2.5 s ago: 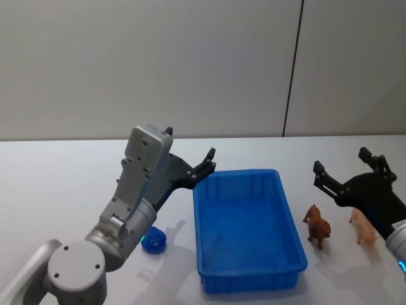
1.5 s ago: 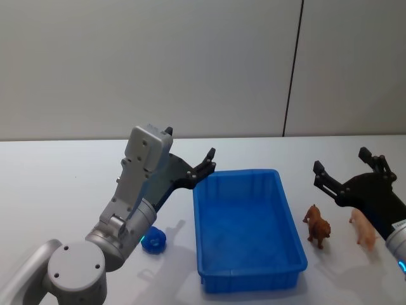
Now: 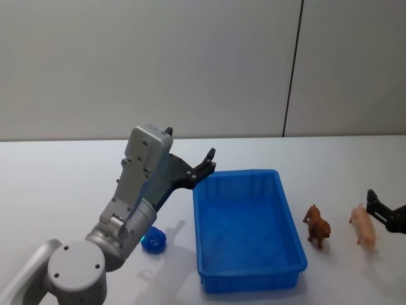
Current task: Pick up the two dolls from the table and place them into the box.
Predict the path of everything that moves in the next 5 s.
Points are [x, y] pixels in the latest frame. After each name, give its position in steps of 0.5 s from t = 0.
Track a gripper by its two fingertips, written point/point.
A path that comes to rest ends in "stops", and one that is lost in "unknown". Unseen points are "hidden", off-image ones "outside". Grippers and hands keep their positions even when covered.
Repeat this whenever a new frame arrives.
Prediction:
pink toy pig: [363, 227] [363, 227] [363, 227] [363, 226] [363, 224] [360, 221] [356, 204] [345, 169] [320, 147] [286, 150] [259, 170]
robot's right gripper: [370, 196]/outside [366, 204]/outside [350, 213]/[389, 208] [340, 219]/[377, 215] [343, 220]/[365, 217] [347, 219]/[360, 218] [345, 203]/[359, 201] [335, 165]/[349, 162] [303, 141]/[316, 137] [264, 148]/[276, 143] [241, 174]/[252, 169]

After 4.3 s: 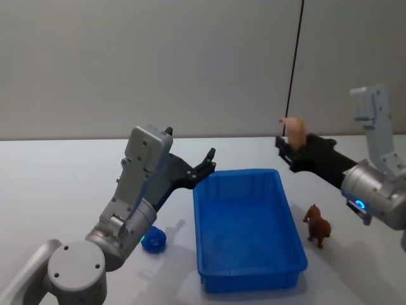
pink toy pig: [298, 142] [270, 162] [248, 189] [240, 211] stops
robot's right gripper: [279, 142]/[291, 137] [248, 164]/[259, 159] [231, 183]/[246, 177] [221, 190]/[248, 178] [235, 170]/[265, 156] [277, 164]/[310, 153] [307, 198]/[343, 190] [318, 209]/[354, 203] [315, 223]/[351, 216] [312, 235]/[348, 227] [309, 236]/[345, 227]

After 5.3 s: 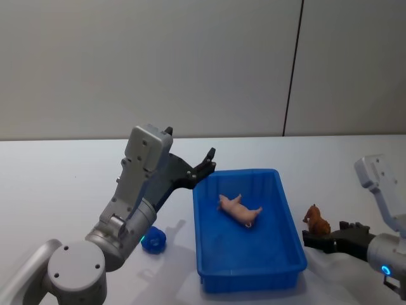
brown toy lion: [317, 226] [317, 226] [317, 225] [318, 221] [318, 201] [304, 174] [274, 186] [240, 242] [237, 245] stops
robot's right gripper: [306, 237]/[341, 227] [303, 236]/[336, 226] [308, 233]/[328, 228] [310, 232]/[326, 228] [313, 212]/[329, 207] [300, 181]/[316, 174] [273, 177]/[287, 169] [249, 195]/[270, 183] [241, 200]/[268, 185] [258, 178]/[287, 164] [292, 149]/[323, 142]

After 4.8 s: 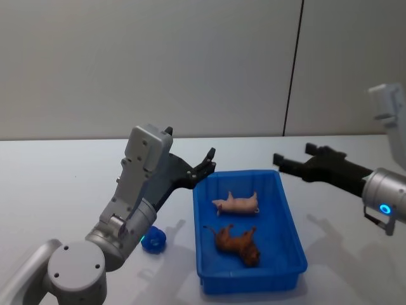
robot's left gripper: [170, 128]/[211, 149] [170, 128]/[211, 149] [163, 122]/[204, 141] [135, 130]/[178, 147] [129, 167]/[170, 184] [137, 204]/[174, 223] [136, 214]/[172, 232] [137, 220]/[172, 237] [138, 223]/[172, 239] [143, 221]/[176, 236] [140, 223]/[173, 239]
robot's right gripper: [276, 160]/[307, 150] [319, 136]/[351, 134] [359, 127]/[394, 130] [374, 125]/outside [379, 125]/outside stops

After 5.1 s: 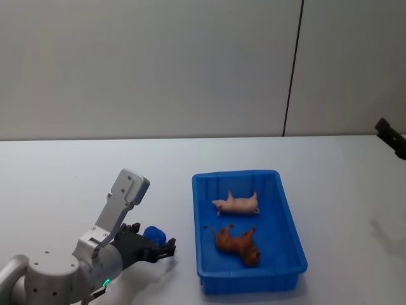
round blue toy: [154, 240] [153, 240] [152, 239] [152, 238] [148, 214] [154, 168] [182, 145] [211, 151] [230, 172] [271, 238] [263, 238]
robot's left gripper: [139, 224]/[172, 240] [135, 227]/[167, 242] [141, 231]/[160, 239] [144, 233]/[155, 238] [141, 212]/[149, 216] [147, 167]/[153, 169] [175, 140]/[180, 142] [206, 148]/[210, 150] [227, 171]/[230, 174] [229, 173]/[244, 188] [222, 167]/[247, 192]

